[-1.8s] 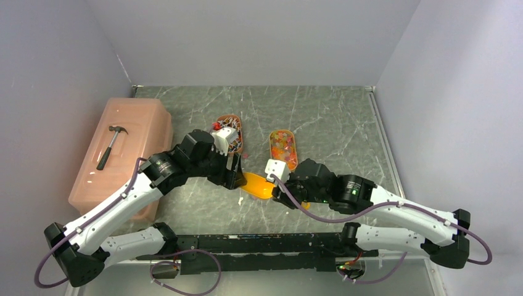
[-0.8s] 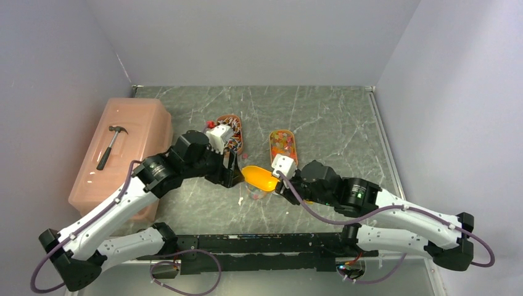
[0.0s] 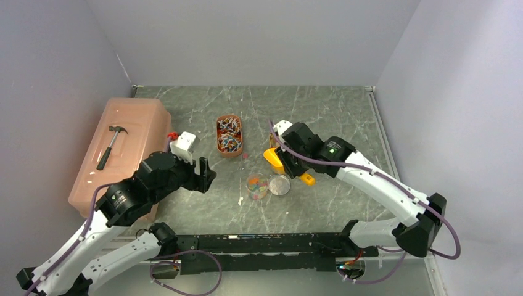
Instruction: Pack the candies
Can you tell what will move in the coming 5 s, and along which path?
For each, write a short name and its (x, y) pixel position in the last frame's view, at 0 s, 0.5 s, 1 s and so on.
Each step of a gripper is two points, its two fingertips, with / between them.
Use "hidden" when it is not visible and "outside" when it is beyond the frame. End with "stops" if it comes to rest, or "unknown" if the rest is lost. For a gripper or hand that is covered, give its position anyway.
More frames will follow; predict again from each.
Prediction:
robot's right gripper: (287, 171)/(292, 167) (295, 172)/(301, 170) (292, 171)/(298, 170) (288, 168)/(294, 167) (285, 166)/(291, 165) stops

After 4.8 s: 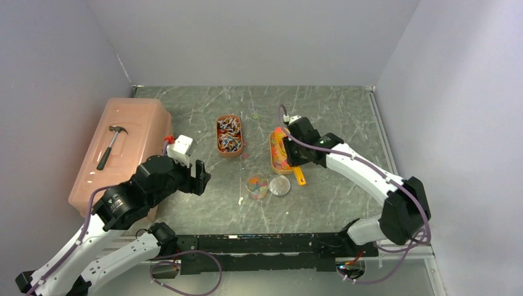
yellow plastic scoop: (288, 155) (276, 163) (273, 185) (275, 199) (275, 203) (276, 202) (275, 202) (274, 201) (272, 198) (272, 196) (274, 192)
robot's right gripper: (289, 162)/(295, 160) (279, 172)/(284, 168) (279, 194)/(284, 189) (280, 208)/(285, 204) (279, 211)/(284, 206) (280, 209)/(285, 205) (278, 208)/(284, 205) (277, 207)/(283, 205) (273, 204)/(279, 203) (272, 202)/(278, 203) (274, 198)/(280, 198)

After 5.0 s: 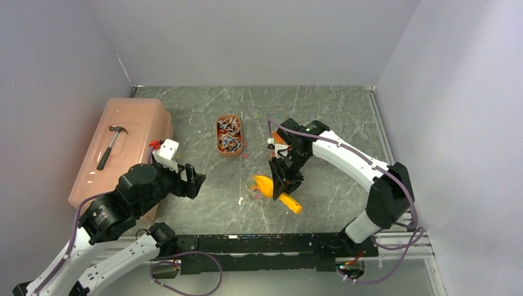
yellow plastic scoop: (275, 192) (273, 194) (264, 192) (261, 192) (262, 191) (267, 189) (272, 187) (280, 186) (287, 185) (297, 185) (301, 186)
robot's left gripper: (186, 167)/(205, 175) (198, 167)/(217, 175) (208, 171)/(227, 178) (219, 172)/(237, 179) (221, 167)/(239, 174) (224, 168)/(241, 174) (225, 165)/(244, 171) (209, 148)/(230, 149) (201, 142)/(215, 139) (211, 131)/(220, 130) (213, 134)/(219, 133)
robot's right gripper: (275, 198)/(280, 198) (276, 203)/(281, 199) (270, 202)/(274, 197) (266, 199)/(269, 193) (268, 198)/(271, 192) (270, 193)/(273, 187) (271, 192)/(275, 186) (278, 191)/(283, 186) (287, 191)/(292, 187) (297, 193)/(302, 188) (301, 193)/(305, 189)

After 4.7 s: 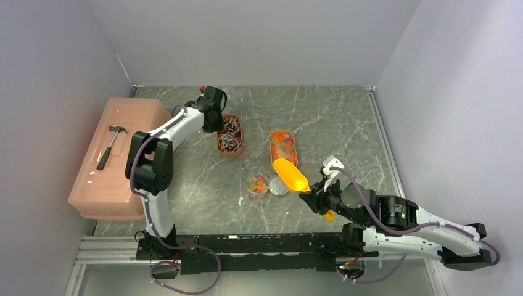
yellow plastic scoop: (301, 186) (301, 186) (299, 186) (297, 187) (292, 188) (285, 186) (282, 177) (273, 170) (261, 165) (258, 162) (257, 160)
brown tray of lollipops: (230, 135) (230, 135) (230, 135) (236, 142) (243, 146) (247, 148) stops
robot's left gripper: (213, 131)/(219, 130) (217, 136)/(219, 135) (218, 136)/(218, 136) (221, 141)/(221, 141) (232, 148)/(232, 148) (232, 156)/(236, 155) (222, 143)/(230, 143) (210, 150)/(221, 153) (211, 163)/(220, 168) stops
robot's right gripper: (300, 193)/(305, 188) (301, 193)/(305, 189) (299, 194)/(304, 190) (297, 194)/(302, 190) (292, 196)/(297, 192) (288, 194)/(293, 190) (285, 181)/(290, 177) (273, 175)/(278, 172) (261, 169)/(267, 167) (257, 166)/(262, 165) (254, 165)/(260, 163)

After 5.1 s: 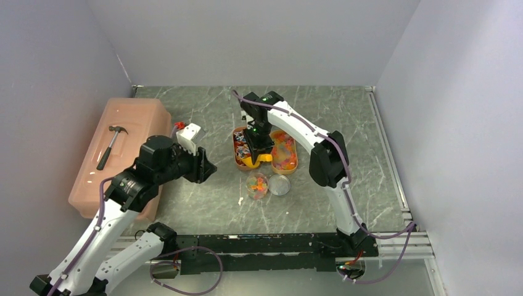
yellow plastic scoop: (257, 160) (252, 159) (251, 157) (251, 157) (252, 156) (253, 156) (256, 163) (260, 171) (269, 190) (275, 201) (275, 203)
robot's right gripper: (255, 164)/(260, 162) (252, 163)/(258, 162) (250, 162)/(256, 161) (250, 163)/(255, 162) (252, 164)/(258, 162) (255, 163)/(260, 161) (259, 162)/(264, 160) (262, 174)/(267, 170) (274, 200)/(279, 196) (280, 211)/(285, 207) (280, 211)/(285, 208)

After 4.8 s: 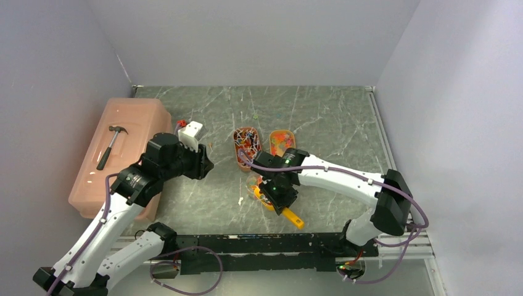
yellow plastic scoop: (275, 204) (274, 202) (274, 201) (275, 201) (270, 186) (264, 168) (259, 166) (254, 163) (250, 159) (249, 157) (253, 155)
robot's right gripper: (279, 212)/(284, 209) (279, 208)/(284, 205) (278, 209)/(284, 207) (277, 207)/(283, 206) (269, 187)/(274, 187) (264, 174)/(269, 173) (259, 173)/(265, 172) (255, 169)/(260, 169) (251, 164)/(256, 164) (250, 162)/(255, 162) (255, 162)/(260, 161)

